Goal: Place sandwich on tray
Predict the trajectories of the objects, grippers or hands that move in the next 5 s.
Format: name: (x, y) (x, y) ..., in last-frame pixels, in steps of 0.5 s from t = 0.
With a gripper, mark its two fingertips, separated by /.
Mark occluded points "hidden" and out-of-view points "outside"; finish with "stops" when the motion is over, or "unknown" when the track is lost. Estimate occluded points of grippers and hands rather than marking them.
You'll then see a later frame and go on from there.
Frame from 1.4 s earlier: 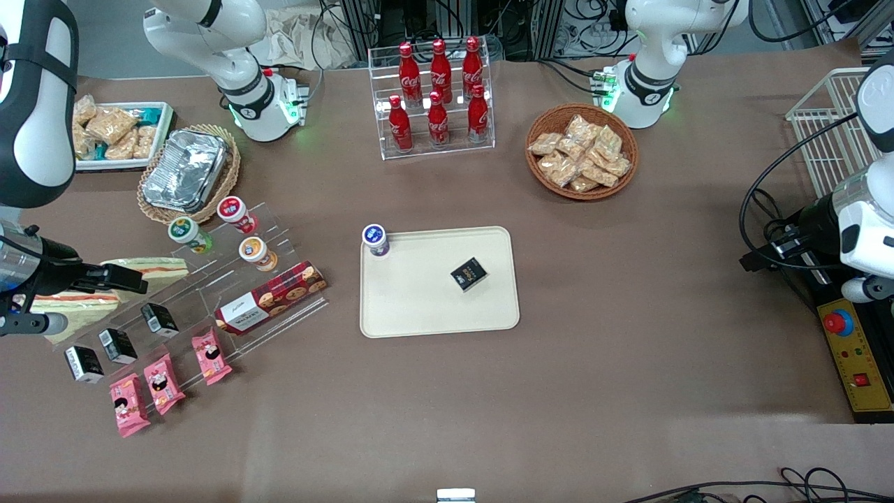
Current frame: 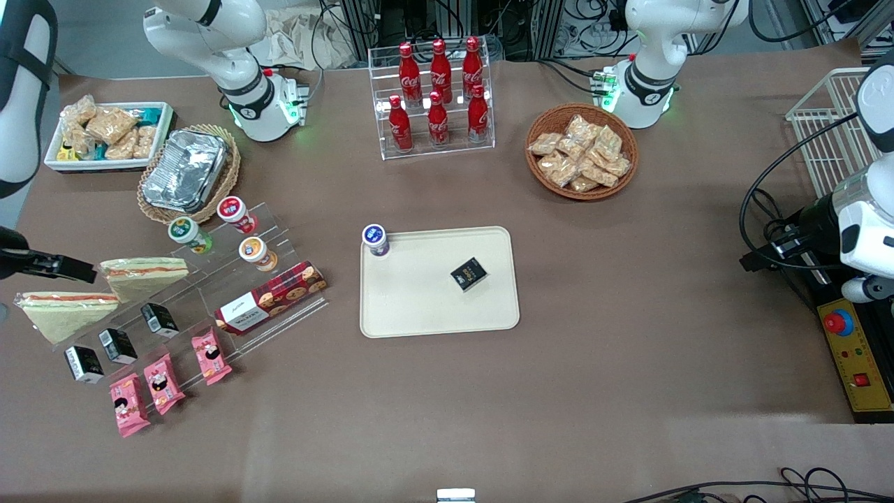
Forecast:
wrapped triangular sandwich: (66, 312) (66, 312) (66, 312) (66, 312) (66, 312) (66, 312) (66, 312) (66, 314) (74, 315) (92, 311) (109, 307)
gripper: (44, 270)/(95, 277) outside/(34, 276) outside/(8, 302) (5, 280)/(13, 318) (27, 282)/(34, 319) (28, 289)/(33, 326) (38, 296)/(41, 333) (50, 306)/(52, 330) (33, 316)/(34, 330) (14, 312)/(20, 324) (84, 312)/(91, 316)

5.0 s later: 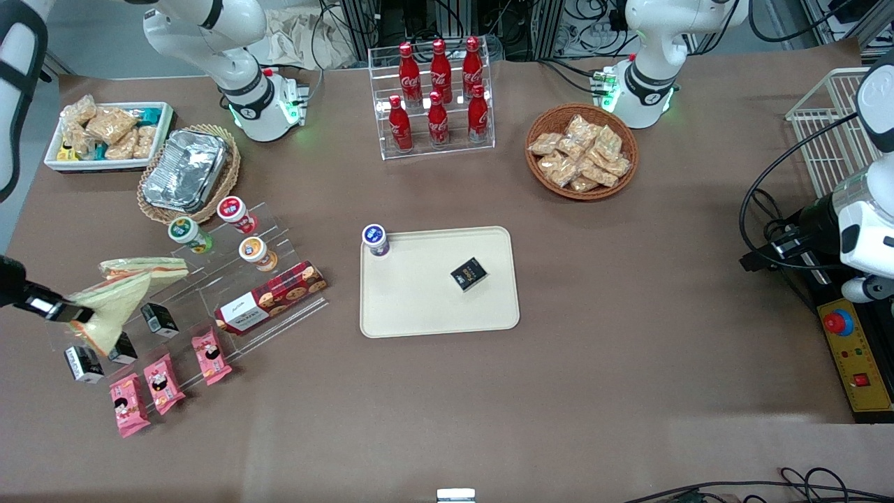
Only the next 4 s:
wrapped triangular sandwich: (109, 307) (223, 284) (326, 295) (393, 307) (422, 305) stops
gripper: (84, 312)/(91, 316) (201, 286)/(210, 287) (313, 289)/(322, 284) (383, 303)/(388, 296) (423, 300)/(425, 294) (418, 311)/(427, 289) (398, 316)/(422, 281) (262, 322)/(302, 295) (185, 311)/(226, 296)

